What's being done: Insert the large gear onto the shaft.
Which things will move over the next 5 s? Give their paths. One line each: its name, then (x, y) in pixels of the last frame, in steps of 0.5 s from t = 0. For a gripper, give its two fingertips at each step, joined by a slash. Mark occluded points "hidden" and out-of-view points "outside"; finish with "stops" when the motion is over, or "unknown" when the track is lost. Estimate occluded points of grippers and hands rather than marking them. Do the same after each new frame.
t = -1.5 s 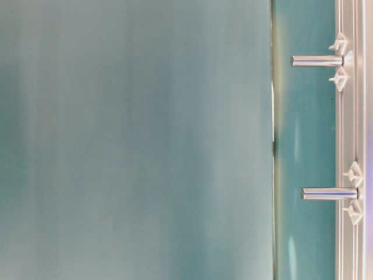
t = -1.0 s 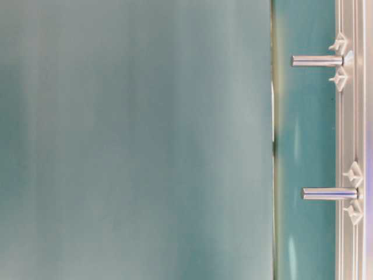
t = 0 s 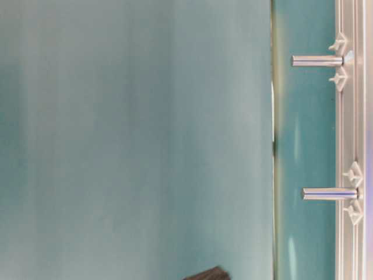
robot's left gripper: (204, 271)/(205, 273) (281, 257)/(283, 259) (324, 235)/(326, 237) (372, 219)/outside outside outside outside outside outside outside outside

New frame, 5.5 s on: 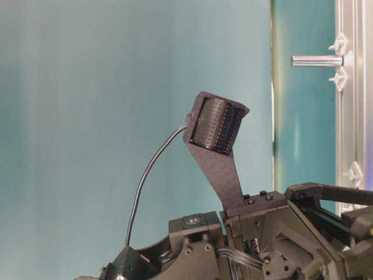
large blue gear: hidden hidden hidden hidden hidden hidden hidden (362, 190) (310, 148) (258, 111) (256, 78)
robot's left gripper: outside outside outside outside outside outside outside (339, 175)/outside (267, 133)/(293, 141) (212, 98)/(226, 100) (222, 68)/(238, 67)

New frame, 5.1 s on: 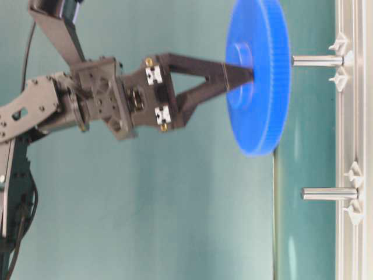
large blue gear: (258, 72) (284, 60) (293, 58) (294, 60) (295, 61) (294, 60) (294, 60) (294, 60) (304, 60) (317, 60) (330, 61)
robot's left gripper: (222, 61)/(239, 58) (258, 54)/(280, 49) (258, 51)/(279, 43) (262, 57)/(283, 50) (261, 63)/(283, 57) (258, 54)/(279, 48) (258, 56)/(279, 50) (257, 54)/(278, 48) (256, 54)/(277, 47) (254, 53)/(277, 46) (252, 50)/(276, 43)

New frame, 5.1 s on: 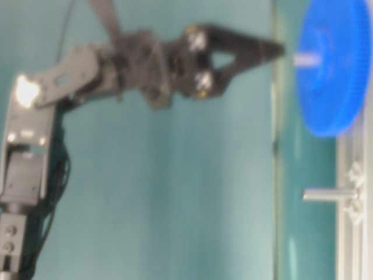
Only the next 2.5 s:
robot's left gripper: (253, 46)/(277, 40) (252, 45)/(276, 37) (249, 40)/(272, 29) (228, 50)/(246, 37) (215, 51)/(230, 36) (207, 52)/(219, 37)

